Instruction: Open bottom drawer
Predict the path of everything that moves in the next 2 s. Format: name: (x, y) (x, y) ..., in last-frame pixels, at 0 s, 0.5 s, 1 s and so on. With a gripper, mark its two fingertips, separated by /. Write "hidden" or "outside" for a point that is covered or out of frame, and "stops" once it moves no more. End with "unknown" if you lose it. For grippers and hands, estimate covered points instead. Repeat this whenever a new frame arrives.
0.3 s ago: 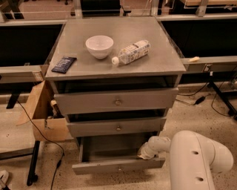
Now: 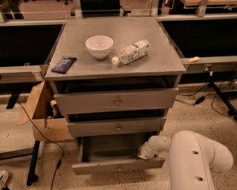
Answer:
white robot gripper: (138, 157)/(140, 150) (138, 158)/(141, 145) (138, 159)/(141, 145) (137, 161)/(140, 147) (137, 163)/(140, 148)

